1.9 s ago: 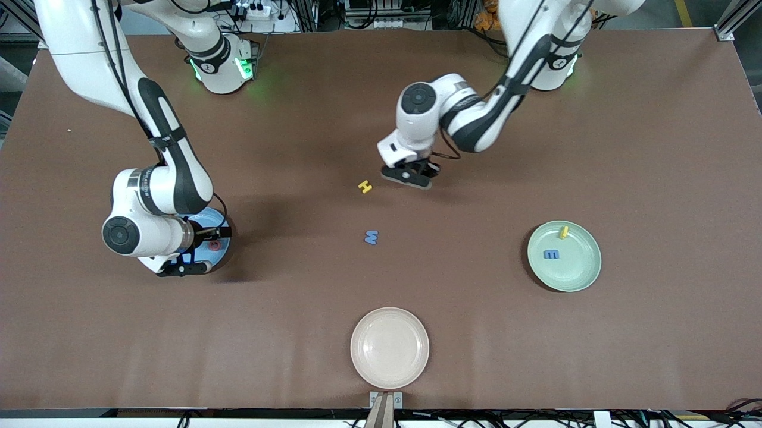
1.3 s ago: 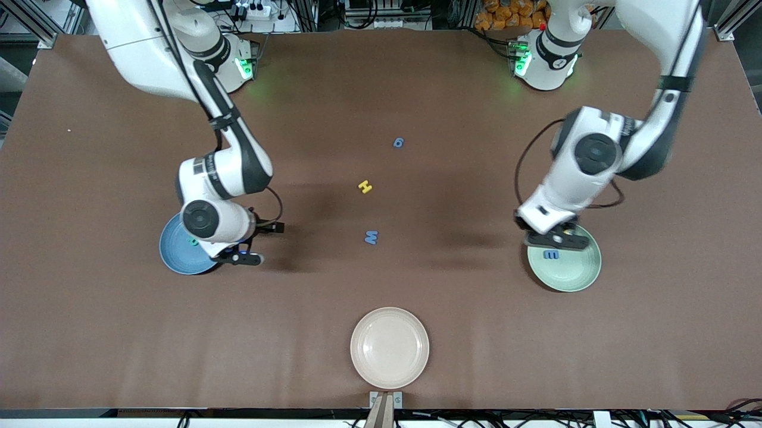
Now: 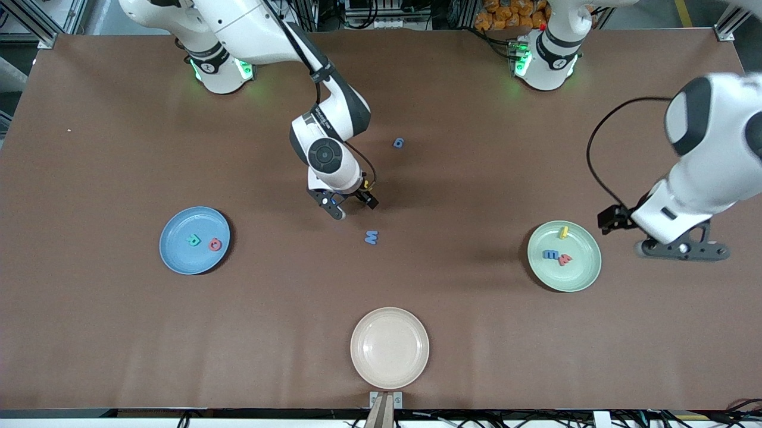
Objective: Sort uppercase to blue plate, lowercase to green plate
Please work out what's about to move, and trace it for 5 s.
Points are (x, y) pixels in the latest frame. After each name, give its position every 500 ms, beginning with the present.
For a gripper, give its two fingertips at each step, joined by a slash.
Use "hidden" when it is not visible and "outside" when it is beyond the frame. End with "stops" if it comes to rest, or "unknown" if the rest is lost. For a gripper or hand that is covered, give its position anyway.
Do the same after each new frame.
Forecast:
robot's left gripper: (605, 231)/(650, 234) (630, 198)/(680, 200) (653, 195)/(703, 194) (651, 194)/(702, 194) (650, 191)/(701, 191) (626, 186)/(676, 189) (541, 169)/(587, 171) (460, 158)/(501, 157) (403, 137)/(439, 140) (379, 119)/(409, 130) (385, 122)/(410, 136)
robot's right gripper: (349, 182)/(370, 201) (357, 175)/(377, 196) (359, 177)/(379, 197) (356, 176)/(376, 196) (358, 178)/(375, 196) (364, 186)/(371, 193) (361, 189)/(368, 196) (327, 201)/(335, 208) (269, 216)/(279, 221) (220, 228)/(231, 230) (185, 230)/(197, 231)

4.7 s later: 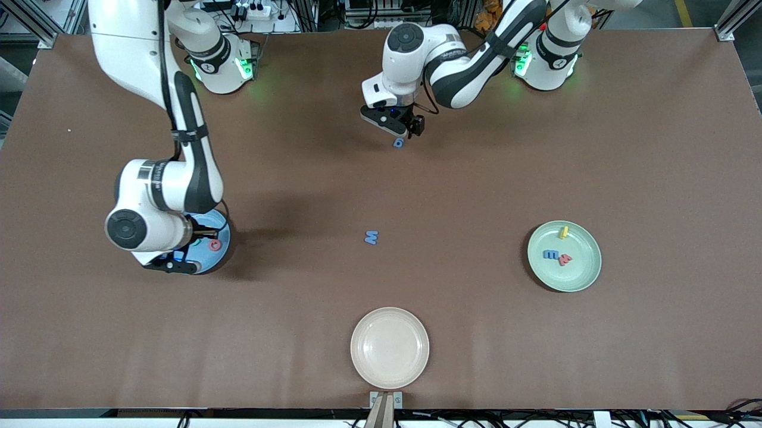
small blue letter g: (399, 143) hidden hidden hidden hidden hidden hidden hidden hidden (582, 258) (583, 275)
robot's left gripper: (382, 122)/(408, 135) (386, 121)/(410, 136) (389, 129)/(411, 142) (389, 134)/(410, 145) (390, 136)/(406, 145) (393, 142)/(400, 146) (401, 157)/(409, 160) (458, 198)/(468, 200) (559, 244)/(570, 245) (580, 255)/(595, 256) (604, 232)/(647, 234)
robot's right gripper: (200, 230)/(211, 232) (181, 228)/(200, 230) (177, 226)/(209, 229) (181, 226)/(213, 228) (182, 226)/(214, 228) (186, 228)/(219, 231) (216, 232)/(248, 238) (248, 240)/(279, 246) (296, 231)/(327, 240) (349, 222)/(380, 229) (355, 233)/(386, 239)

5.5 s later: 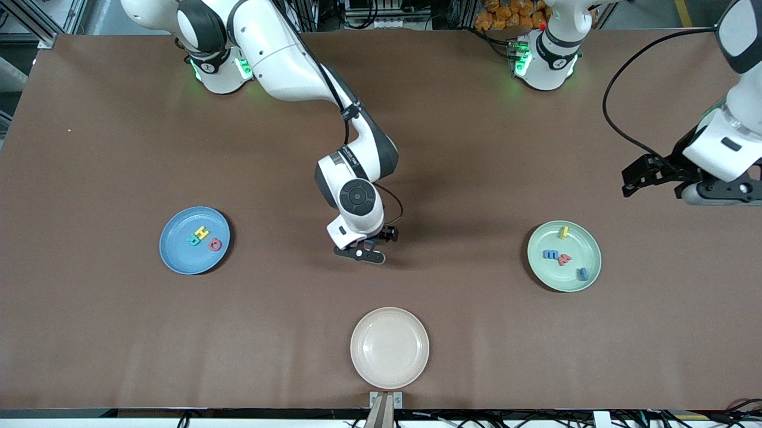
blue capital letter M: hidden hidden hidden hidden (369, 246) hidden hidden hidden hidden (179, 240) (179, 240)
robot's left gripper: (627, 193)/(675, 194) (651, 173)/(702, 172) (645, 171)/(696, 171) (641, 171)/(692, 171) (640, 171)/(690, 171) (642, 172)/(693, 172) (637, 175)/(687, 175) (635, 176)/(684, 176) (634, 176)/(683, 176) (634, 176)/(683, 176) (649, 175)/(700, 175)
robot's right gripper: (356, 233)/(386, 239) (357, 234)/(387, 240) (359, 234)/(386, 239) (369, 238)/(380, 240) (358, 244)/(370, 246) (322, 250)/(334, 251) (246, 238)/(258, 237) (189, 231)/(202, 229) (165, 229)/(178, 226) (141, 235)/(176, 227) (125, 226)/(163, 219)

